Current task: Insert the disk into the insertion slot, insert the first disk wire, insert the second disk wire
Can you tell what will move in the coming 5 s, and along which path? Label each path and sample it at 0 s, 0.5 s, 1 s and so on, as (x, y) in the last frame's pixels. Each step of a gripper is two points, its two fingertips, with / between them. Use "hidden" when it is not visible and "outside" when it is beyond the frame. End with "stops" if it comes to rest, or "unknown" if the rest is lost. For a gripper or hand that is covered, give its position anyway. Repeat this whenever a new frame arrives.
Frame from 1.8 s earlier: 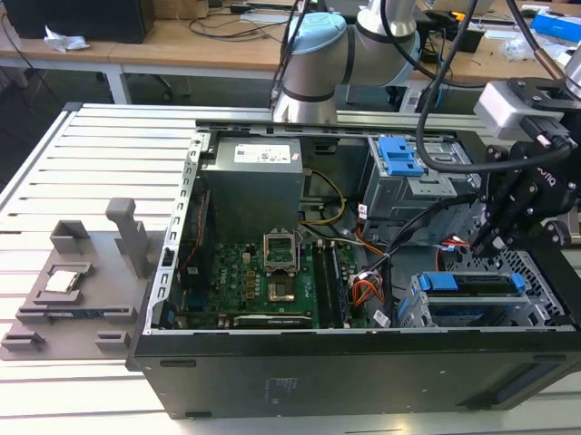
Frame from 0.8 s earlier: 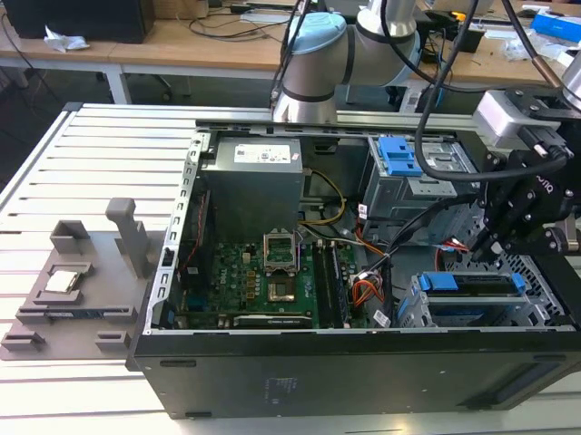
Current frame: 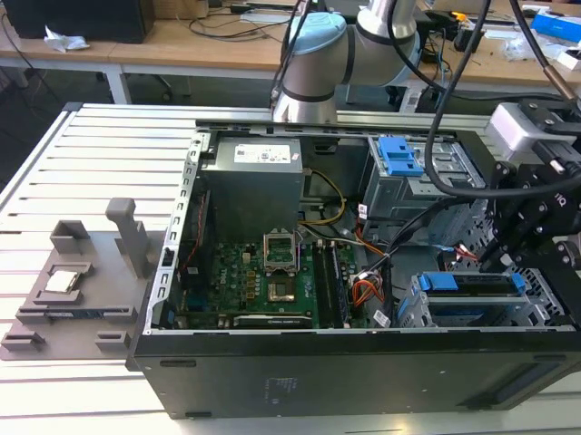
gripper: (492, 261)/(495, 266) (494, 264)/(497, 270) (492, 266)/(496, 272) (490, 269)/(493, 275) (489, 269)/(493, 276) (496, 255)/(503, 266) (502, 257)/(502, 258) (506, 251)/(507, 252) (507, 251)/(507, 252) (507, 251)/(507, 251) (503, 243)/(512, 259)

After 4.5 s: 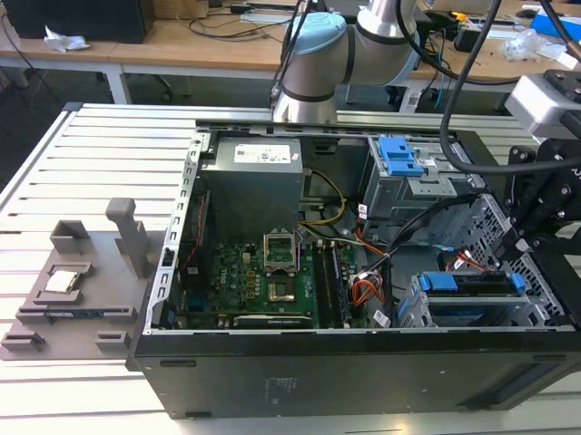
gripper: (507, 251)/(507, 251) (503, 243)/(512, 259) (498, 242)/(508, 258) (491, 242)/(501, 258) (486, 242)/(496, 258) (477, 243)/(486, 259) (467, 243)/(476, 259) (461, 243)/(469, 259) (457, 245)/(465, 261) (455, 245)/(463, 261) (450, 237)/(457, 252)

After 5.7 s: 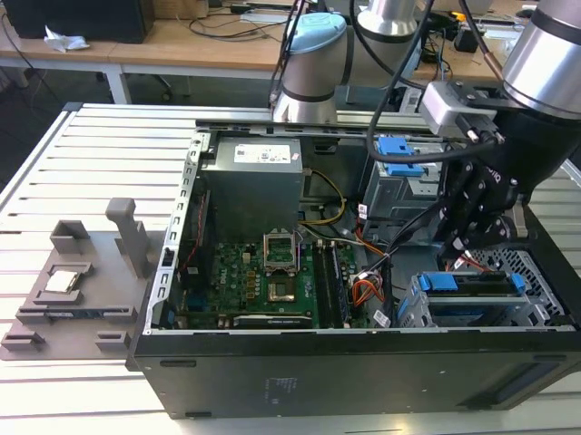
blue SATA data cable: (445, 249) (443, 249) (442, 249) (441, 249) (440, 249) (442, 249) (446, 249) (451, 252) (456, 256) stops
gripper: (443, 239)/(451, 253) (443, 242)/(451, 256) (442, 245)/(450, 259) (443, 246)/(449, 259) (444, 249)/(447, 255) (448, 247)/(451, 253) (457, 247)/(460, 252) (464, 255)/(467, 262) (470, 266)/(473, 272) stops

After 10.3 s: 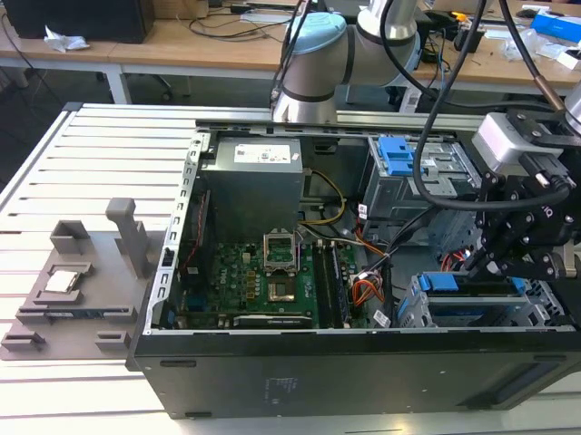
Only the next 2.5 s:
gripper: (479, 268)/(481, 272) (479, 268)/(481, 272) (478, 270)/(480, 274) (479, 270)/(481, 274) (479, 266)/(484, 276) (493, 252)/(494, 253)

